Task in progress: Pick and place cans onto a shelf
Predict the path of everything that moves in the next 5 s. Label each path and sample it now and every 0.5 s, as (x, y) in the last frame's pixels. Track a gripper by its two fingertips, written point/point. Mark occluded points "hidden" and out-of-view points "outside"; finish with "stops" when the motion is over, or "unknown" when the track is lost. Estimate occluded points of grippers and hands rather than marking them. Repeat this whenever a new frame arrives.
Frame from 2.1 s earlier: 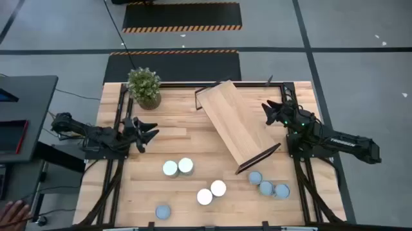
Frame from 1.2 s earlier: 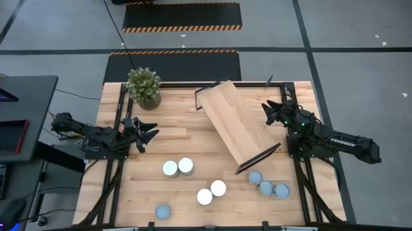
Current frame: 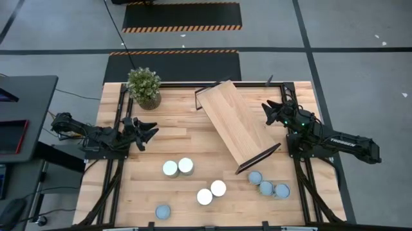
robot's left gripper: (157, 124)/(159, 128) (156, 122)/(157, 125) (151, 117)/(149, 118) (150, 114)/(147, 116) (149, 116)/(146, 119) (154, 123)/(155, 128) (157, 128)/(158, 135) (156, 121)/(158, 130) (155, 116)/(158, 125) (158, 120)/(161, 130) (159, 120)/(162, 130)
robot's right gripper: (262, 103)/(267, 101) (262, 103)/(267, 101) (269, 96)/(269, 94) (283, 90)/(278, 88) (271, 94)/(269, 92) (261, 114)/(262, 108) (251, 145)/(250, 137) (271, 177)/(273, 167) (286, 193)/(289, 183) (288, 195)/(291, 182) (277, 192)/(280, 176)

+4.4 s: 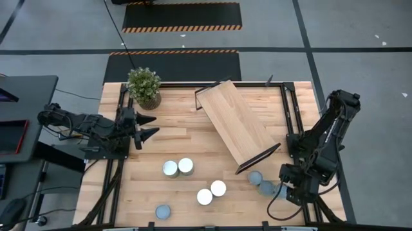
green-labelled tin can: (171, 169) (171, 169) (171, 169) (171, 169) (171, 169) (171, 169) (171, 169) (171, 169) (172, 167) (179, 150) (198, 127)
robot's left gripper: (157, 119)/(160, 128) (159, 120)/(162, 130) (160, 123)/(162, 133) (166, 140)/(166, 151) (156, 164)/(155, 175) (155, 166)/(154, 179) (166, 162)/(167, 178) (170, 160)/(171, 176) (172, 159)/(174, 172) (175, 143)/(177, 156) (199, 120)/(201, 133)
robot's right gripper: (288, 194)/(290, 183) (281, 193)/(284, 177) (266, 195)/(267, 177) (259, 202)/(258, 182) (261, 200)/(260, 180) (258, 192)/(258, 172) (256, 189)/(257, 169) (255, 187)/(256, 167) (252, 186)/(254, 166) (250, 180)/(253, 161) (247, 156)/(253, 139)

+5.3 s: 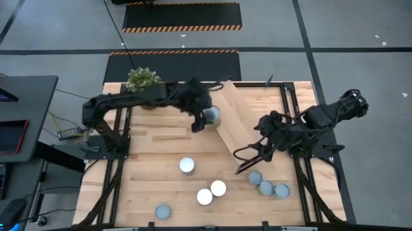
green-labelled tin can: (212, 117) (218, 102) (218, 101) (218, 98) (220, 92) (221, 92) (224, 89) (226, 86) stops
robot's left gripper: (212, 108)/(213, 122) (218, 95)/(219, 108) (216, 88)/(217, 105) (214, 82)/(215, 99) (211, 79)/(214, 97) (215, 79)/(218, 96) (219, 75)/(221, 92) (206, 106)/(207, 120) (183, 137)/(179, 149) (158, 147)/(154, 158) (157, 161)/(153, 173)
robot's right gripper: (248, 145)/(254, 128) (249, 132)/(255, 116) (248, 128)/(253, 112) (246, 125)/(251, 109) (246, 122)/(252, 107) (246, 119)/(253, 104) (244, 119)/(251, 104) (245, 117)/(252, 102) (236, 120)/(242, 105) (221, 132)/(229, 117) (215, 132)/(222, 116)

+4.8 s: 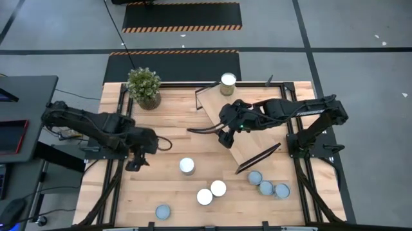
grey-labelled tin can: (187, 167) (187, 167) (187, 167) (187, 166) (187, 165) (189, 157) (199, 137) (202, 97) (209, 90) stops
robot's left gripper: (154, 154)/(150, 165) (159, 163)/(154, 179) (171, 160)/(170, 176) (181, 159)/(183, 175) (186, 159)/(189, 173) (187, 153)/(191, 165) (197, 132)/(202, 143) (198, 93)/(206, 103) (204, 88)/(212, 96) (204, 88)/(212, 97) (205, 90)/(213, 99)
robot's right gripper: (214, 132)/(222, 116) (219, 136)/(225, 119) (220, 136)/(226, 119) (220, 138)/(225, 121) (221, 140)/(225, 123) (223, 137)/(226, 119) (236, 120)/(242, 104) (239, 111)/(246, 95) (238, 108)/(246, 92) stops

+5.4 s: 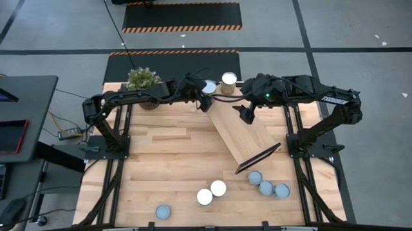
robot's left gripper: (204, 89)/(212, 98) (204, 89)/(212, 98) (205, 89)/(213, 97) (205, 87)/(213, 96) (207, 89)/(214, 99) (205, 89)/(214, 101) (202, 87)/(211, 99) (198, 84)/(208, 96) (191, 95)/(203, 105) (196, 115)/(200, 129) (195, 121)/(197, 139)
robot's right gripper: (232, 107)/(240, 91) (221, 97)/(230, 82) (216, 86)/(225, 72) (216, 84)/(225, 70) (216, 84)/(224, 70) (216, 84)/(224, 70) (215, 84)/(224, 70) (215, 83)/(224, 69) (215, 83)/(224, 68) (215, 82)/(224, 68) (215, 79)/(224, 66)

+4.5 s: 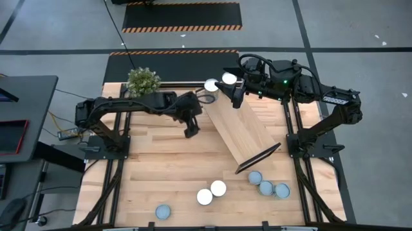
robot's left gripper: (196, 115)/(200, 129) (195, 121)/(197, 139) (185, 141)/(193, 156) (175, 154)/(183, 169) (164, 157)/(168, 174) (163, 163)/(165, 179) (162, 163)/(165, 178) (161, 165)/(164, 180) (160, 164)/(163, 179) (160, 163)/(163, 178) (158, 161)/(162, 175)
robot's right gripper: (215, 82)/(224, 68) (215, 79)/(224, 66) (212, 101)/(216, 87) (213, 169)/(207, 151) (207, 188)/(204, 168) (210, 206)/(208, 186) (205, 210)/(199, 189) (208, 206)/(200, 187) (207, 206)/(199, 188) (206, 203)/(201, 189) (196, 172)/(200, 157)

